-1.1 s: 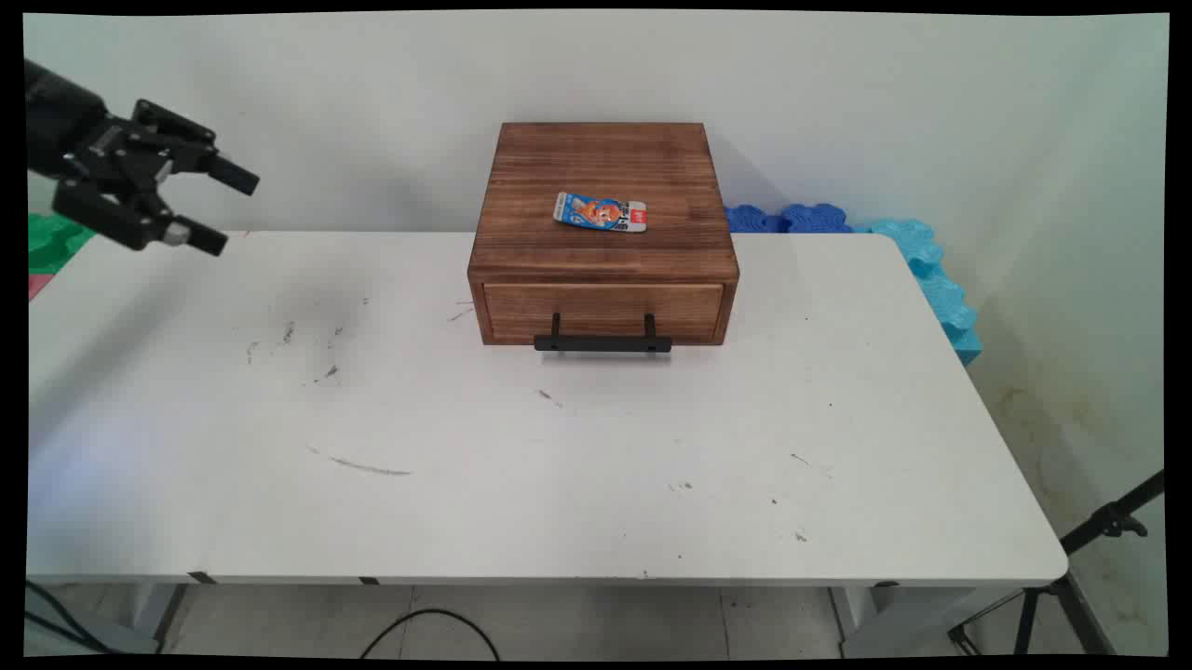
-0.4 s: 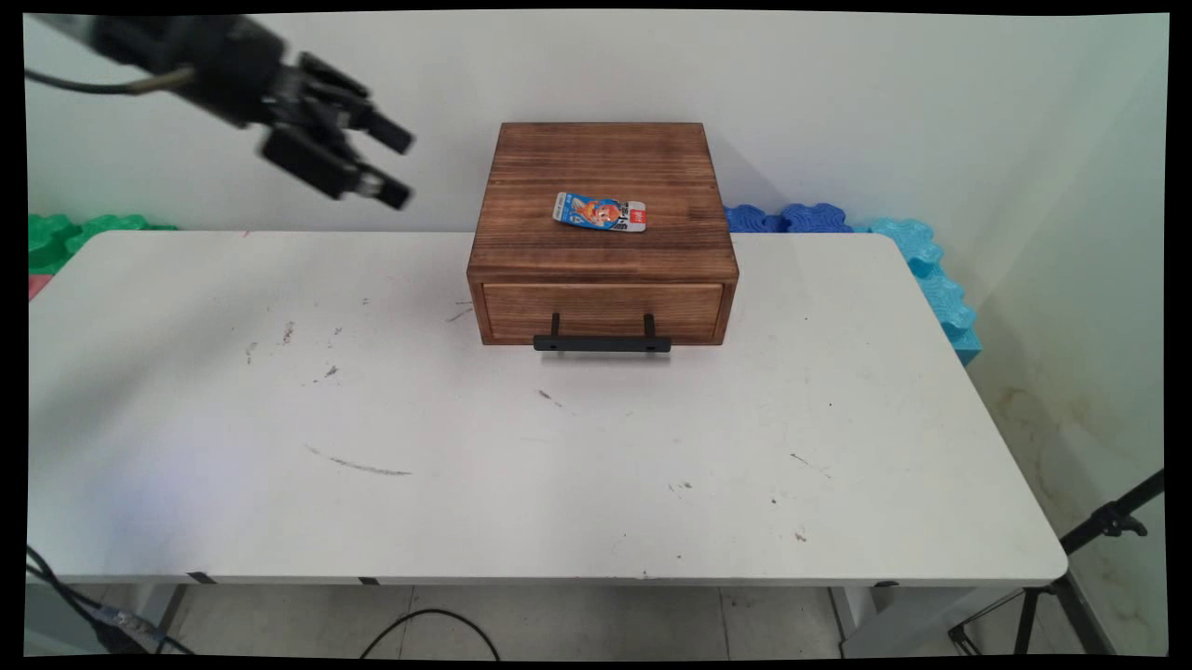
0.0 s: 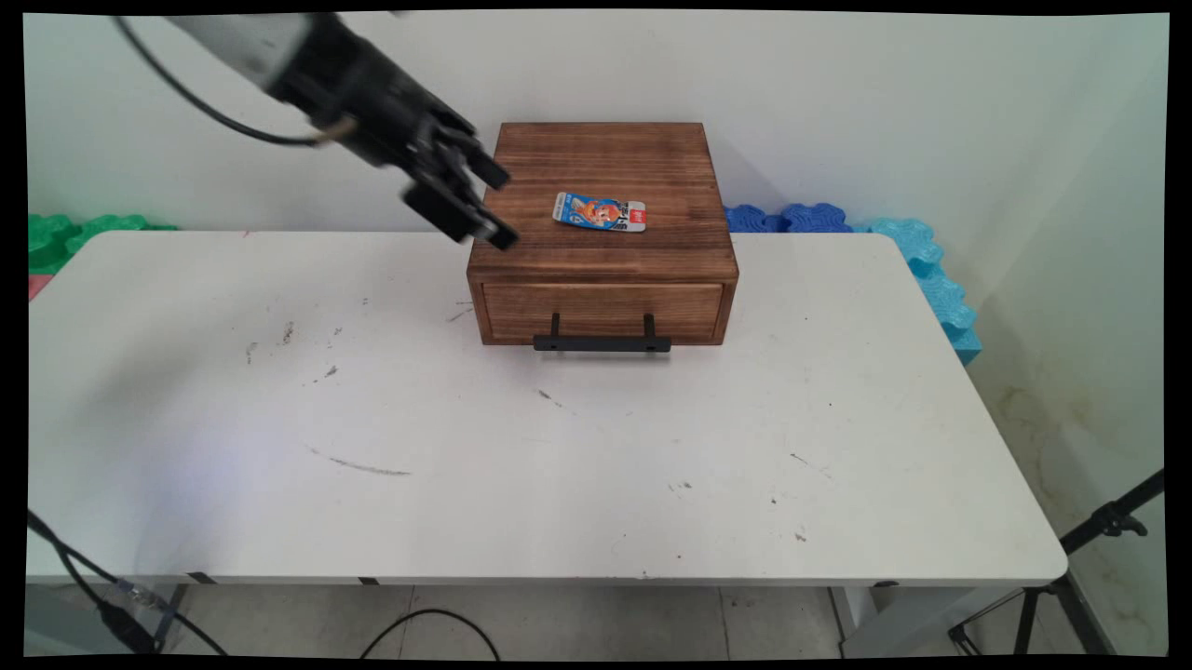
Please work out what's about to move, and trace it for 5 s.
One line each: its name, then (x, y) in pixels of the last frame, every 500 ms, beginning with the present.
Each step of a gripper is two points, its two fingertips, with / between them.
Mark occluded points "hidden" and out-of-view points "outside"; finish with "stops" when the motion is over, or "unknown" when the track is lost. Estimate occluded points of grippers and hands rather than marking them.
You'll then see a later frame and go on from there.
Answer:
wooden drawer with black handle: (603, 314) (603, 314) (603, 314) (603, 314) (603, 314) (603, 314) (603, 317) (603, 324) (603, 335) (603, 349) (603, 366)
robot gripper: (512, 242)/(505, 180) (580, 303)/(575, 240) (594, 346)/(600, 287) (603, 372)/(603, 311) (602, 387)/(602, 327) (602, 398)/(600, 338) (607, 407)/(602, 347) (611, 422)/(605, 360) (611, 445)/(606, 381) (607, 475)/(602, 408) (597, 511)/(595, 439)

